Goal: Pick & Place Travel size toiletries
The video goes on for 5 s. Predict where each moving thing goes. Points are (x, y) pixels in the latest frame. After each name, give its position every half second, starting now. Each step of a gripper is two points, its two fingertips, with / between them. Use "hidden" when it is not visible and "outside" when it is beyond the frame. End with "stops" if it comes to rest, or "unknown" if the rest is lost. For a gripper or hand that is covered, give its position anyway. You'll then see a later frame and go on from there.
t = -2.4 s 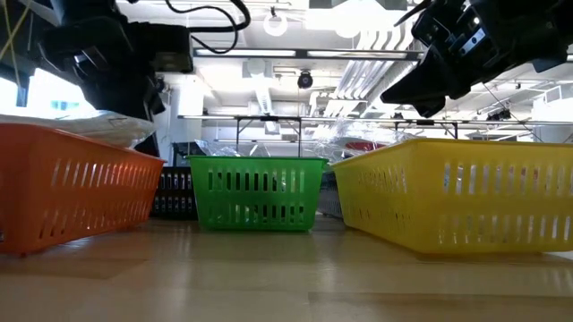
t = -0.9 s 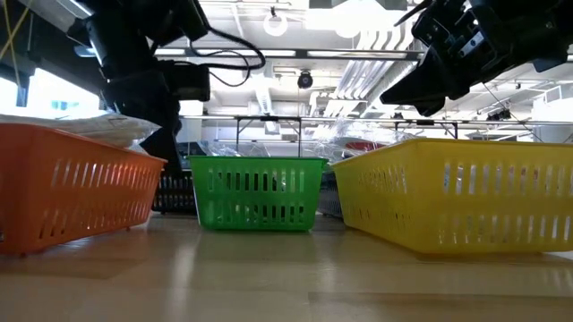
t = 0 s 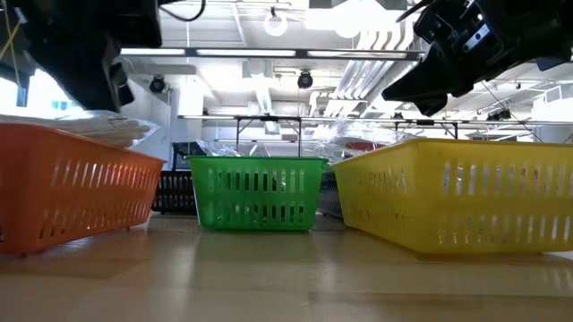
orange basket with white packets: (61, 186) (61, 186) (66, 186) (91, 188) (115, 189) (125, 190) stops
green plastic basket: (257, 193) (257, 193) (258, 193) (263, 193) (268, 193) stops
robot's left gripper: (117, 127)/(117, 127) (58, 138)/(58, 138) (55, 156)/(55, 156) (106, 193)/(106, 193) (152, 192)/(152, 192) (163, 164)/(163, 164) (168, 107)/(168, 107) (119, 80)/(119, 80) (92, 69)/(92, 69) (114, 54)/(114, 54) (93, 65)/(93, 65)
robot's right gripper: (383, 95)/(383, 95) (383, 95)/(383, 95) (383, 95)/(383, 95) (384, 96)/(384, 96) (384, 96)/(384, 96) (384, 96)/(384, 96) (383, 95)/(383, 95) (375, 86)/(375, 87) (372, 76)/(372, 76) stops

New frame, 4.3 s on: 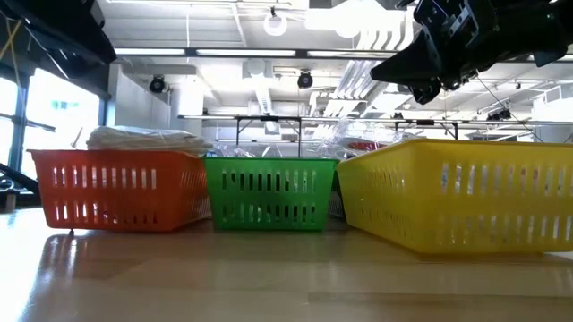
robot's left gripper: (108, 57)/(108, 57) (110, 57)/(110, 57) (54, 76)/(54, 76) (40, 86)/(14, 66) (57, 120)/outside (57, 121)/outside (58, 122)/outside (61, 122)/outside (66, 122)/(2, 62) (80, 105)/(36, 19) (90, 87)/outside
robot's right gripper: (371, 74)/(371, 74) (371, 74)/(371, 74) (372, 76)/(372, 76) (371, 72)/(371, 72) (369, 68)/(369, 68) (369, 69)/(369, 69) (367, 63)/(367, 63) (368, 61)/(368, 61) (370, 58)/(370, 58) (372, 52)/(372, 52) (374, 49)/(374, 49)

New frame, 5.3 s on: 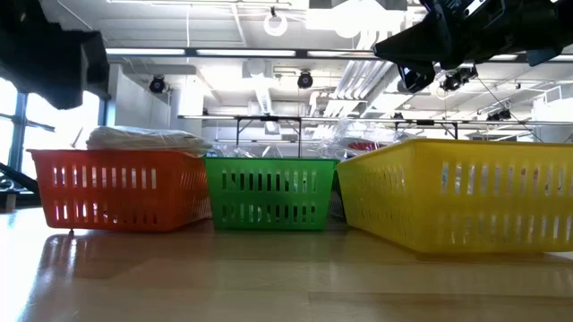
small green toiletry bottle: hidden hidden hidden hidden hidden hidden (11, 163) (34, 68) (101, 15) (188, 32) (260, 45)
robot's left gripper: (60, 106)/outside outside outside outside outside outside outside outside outside (195, 35)/(194, 24) (264, 69)/(265, 63)
robot's right gripper: (375, 49)/(374, 49) (375, 49)/(375, 49) (375, 51)/(375, 51) (376, 52)/(376, 52) (376, 56)/(376, 56) (377, 57)/(376, 57) (377, 57)/(377, 57) (394, 32)/(394, 32) outside outside (383, 14)/(383, 14)

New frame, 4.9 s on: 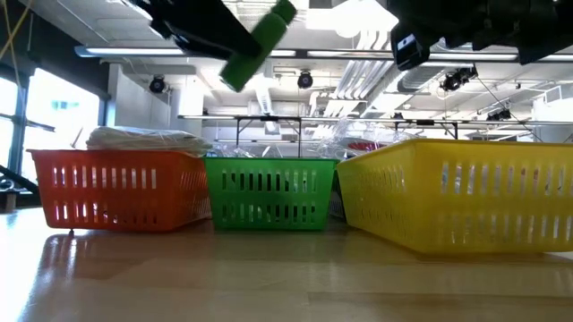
small green toiletry bottle: (258, 46) (268, 43) (277, 40) (296, 41) (313, 40) stops
robot's left gripper: (255, 61)/(256, 53) (275, 81)/(276, 76) (273, 61)/(272, 52) (291, 37)/(289, 26) (315, 53)/(316, 41) (316, 49)/(318, 35) (315, 52)/(317, 38) (316, 51)/(317, 37) (315, 52)/(317, 38) (316, 50)/(318, 36) (314, 56)/(316, 40)
robot's right gripper: (388, 5)/(388, 5) (382, 4)/(381, 4) (379, 12)/(379, 12) (369, 25)/(369, 25) (368, 31)/(362, 46) (345, 21)/(338, 46) (308, 3)/(304, 32) (306, 14)/(304, 34) (306, 19)/(305, 33) stops

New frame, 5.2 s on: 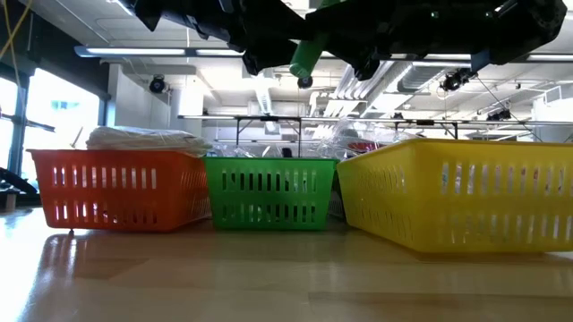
small green toiletry bottle: (314, 38) (333, 46) (366, 105) (372, 141) hidden hidden hidden hidden hidden hidden hidden
robot's left gripper: (313, 58)/(315, 36) (284, 35)/(283, 14) (277, 41)/(276, 26) (277, 41)/(276, 26) (277, 41)/(276, 26) (277, 41)/(276, 26) (277, 41)/(276, 26) (288, 33)/(287, 23) (285, 37)/(285, 36) (282, 44)/(282, 44) (255, 66)/(255, 66)
robot's right gripper: (307, 19)/(305, 33) (323, 28)/(321, 40) (354, 107)/(355, 117) (362, 141)/(363, 149) (357, 143)/(360, 153) (350, 104)/(350, 118) (346, 31)/(342, 45) (346, 29)/(345, 29) (345, 27)/(345, 27) (346, 37)/(346, 37) (351, 27)/(351, 27)

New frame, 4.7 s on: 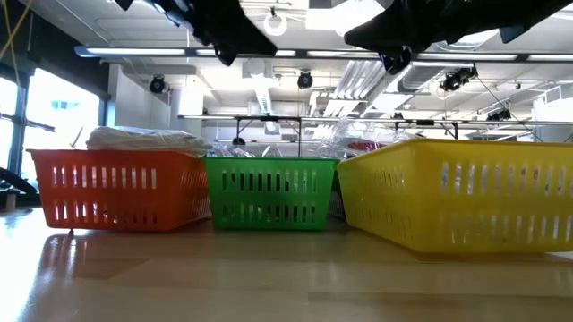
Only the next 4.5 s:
robot's left gripper: (275, 51)/(275, 51) (235, 70)/(235, 69) (181, 64)/(181, 64) (145, 55)/(145, 54) (121, 45)/(121, 45) (103, 45)/(103, 44) (106, 44)/(105, 44) (122, 72)/(122, 72) stops
robot's right gripper: (346, 37)/(346, 37) (359, 16)/(359, 16) outside outside outside outside outside outside outside outside

